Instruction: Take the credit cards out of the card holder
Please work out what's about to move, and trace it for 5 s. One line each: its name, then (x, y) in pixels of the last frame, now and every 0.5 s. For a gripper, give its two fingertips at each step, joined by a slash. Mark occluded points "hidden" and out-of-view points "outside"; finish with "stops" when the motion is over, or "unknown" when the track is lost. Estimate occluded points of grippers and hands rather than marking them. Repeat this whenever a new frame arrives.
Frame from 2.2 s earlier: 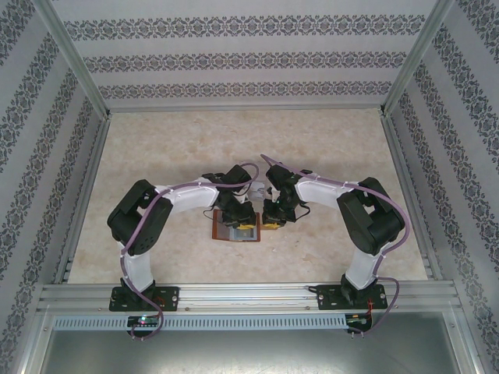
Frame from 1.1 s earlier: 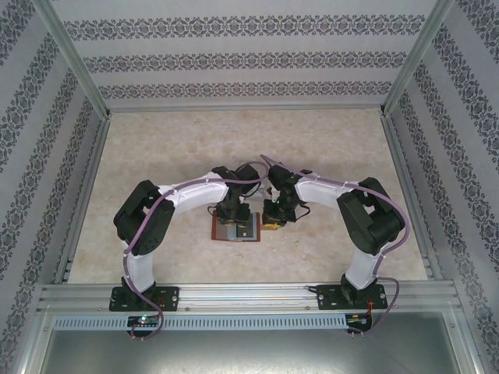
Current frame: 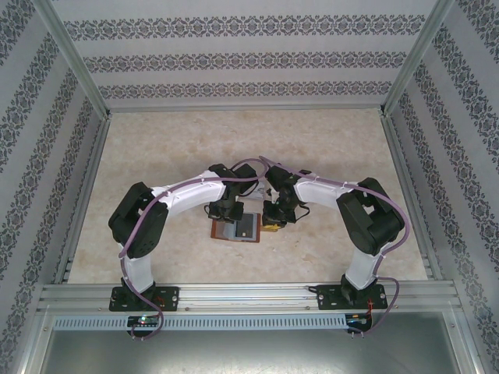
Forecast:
robot's left gripper: (229, 223)/(230, 223) (226, 226)/(227, 226) (222, 230)/(226, 231) (218, 231)/(225, 232) (214, 222)/(220, 223) (230, 224)/(235, 223) (235, 225)/(239, 223) (235, 226)/(239, 224) (234, 229)/(238, 227) (231, 228)/(234, 227) (229, 225)/(233, 224)
robot's right gripper: (264, 227)/(267, 228) (264, 227)/(267, 227) (264, 227)/(267, 227) (264, 227)/(268, 227) (264, 226)/(268, 226) (255, 222)/(260, 223) (251, 226)/(259, 227) stops

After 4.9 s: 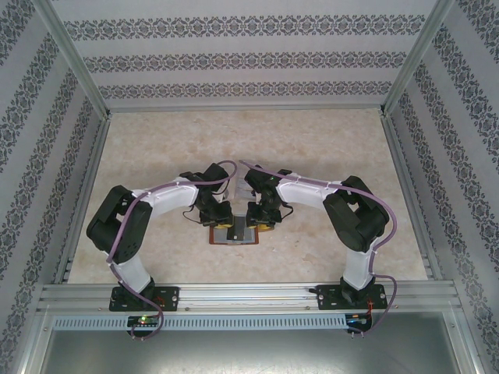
black credit card: (236, 228) (236, 228) (238, 228) (238, 228) (239, 228) (236, 229) (231, 229) (226, 230) (227, 230) (228, 230) (229, 225)
robot's left gripper: (229, 227)/(232, 226) (230, 223)/(235, 222) (232, 226)/(236, 224) (233, 226)/(236, 225) (234, 227)/(236, 226) (230, 226)/(231, 226) (224, 226)/(224, 226) (221, 226)/(221, 226) (223, 225)/(224, 225) (227, 225)/(228, 224) (229, 223)/(229, 223)
robot's right gripper: (249, 228)/(258, 229) (244, 221)/(252, 222) (241, 226)/(248, 227) stops

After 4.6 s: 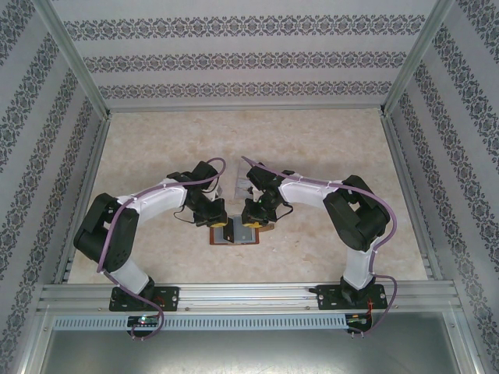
black credit card: (228, 230) (229, 224) (230, 218) (231, 209) (239, 190) (246, 172) (248, 173) stops
robot's left gripper: (227, 225)/(228, 225) (229, 221)/(229, 221) (229, 215)/(229, 215) (231, 207)/(231, 207) (240, 188)/(240, 188) (249, 166)/(249, 166) (250, 172)/(250, 172) (250, 176)/(250, 176) (248, 173)/(247, 177) (250, 166)/(250, 171) (253, 164)/(253, 169)
robot's right gripper: (243, 226)/(248, 227) (244, 225)/(249, 226) (250, 220)/(255, 221) (264, 207)/(269, 209) (273, 203)/(279, 205) (279, 206)/(284, 207) (281, 208)/(287, 209) stops

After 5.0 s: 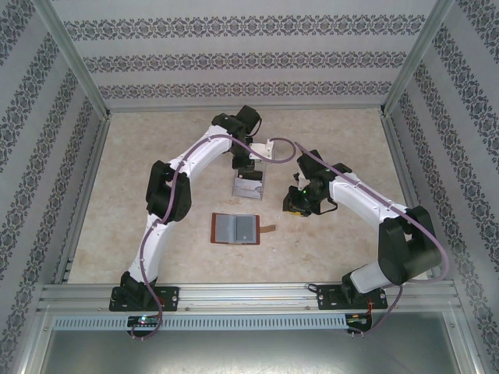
robot's left gripper: (253, 164)/(253, 169) (254, 162)/(254, 166) (249, 161)/(251, 164) (240, 174)/(243, 176) (234, 187)/(237, 187) (238, 208)/(241, 208) (250, 212)/(253, 212) (255, 225)/(257, 224) (255, 230)/(258, 229) (252, 231)/(256, 229) (245, 230)/(251, 229)
robot's right gripper: (283, 211)/(289, 213) (283, 211)/(289, 213) (268, 214)/(273, 216) (260, 220)/(265, 221) (259, 222)/(264, 223) (262, 227)/(268, 228) stops

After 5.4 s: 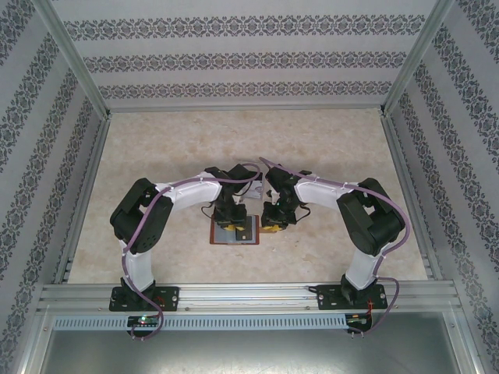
robot's left gripper: (237, 230)/(244, 230) (229, 228)/(237, 228) (224, 227)/(231, 227) (225, 229)/(226, 229) (223, 235)/(223, 235) (219, 235)/(224, 235) (213, 233)/(219, 234) (221, 225)/(227, 224) (237, 228)/(240, 227) stops
robot's right gripper: (263, 229)/(268, 230) (262, 229)/(268, 230) (262, 229)/(267, 230) (262, 229)/(267, 230) (262, 228)/(267, 229) (262, 228)/(267, 229) (262, 228)/(267, 229) (258, 224)/(264, 225) (251, 224)/(256, 225) (246, 226)/(251, 227) (245, 227)/(250, 228)

